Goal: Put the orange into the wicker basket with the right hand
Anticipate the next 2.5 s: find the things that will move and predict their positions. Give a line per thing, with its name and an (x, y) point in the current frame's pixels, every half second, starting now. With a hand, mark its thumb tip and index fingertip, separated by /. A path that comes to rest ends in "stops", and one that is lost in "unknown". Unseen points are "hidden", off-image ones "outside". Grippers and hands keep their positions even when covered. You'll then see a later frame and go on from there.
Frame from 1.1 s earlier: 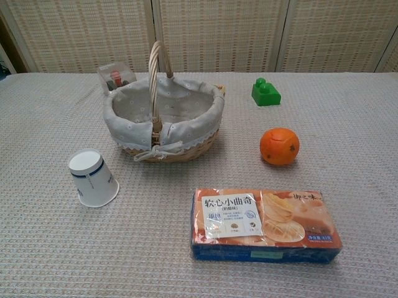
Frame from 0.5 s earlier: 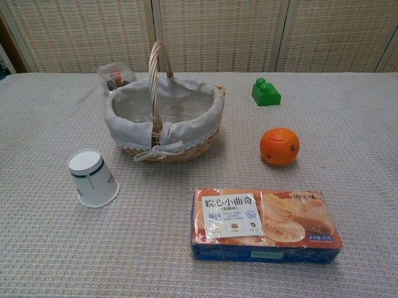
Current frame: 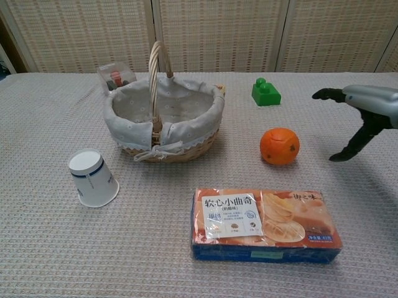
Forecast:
orange: (279, 147) (279, 147) (273, 114) (221, 65) (194, 78) (177, 116)
right robot hand: (331, 159)/(313, 97) (281, 163)/(270, 111) (259, 128)/(256, 78) (203, 79)/(203, 32) (178, 96)/(178, 41) (187, 95)/(186, 27)

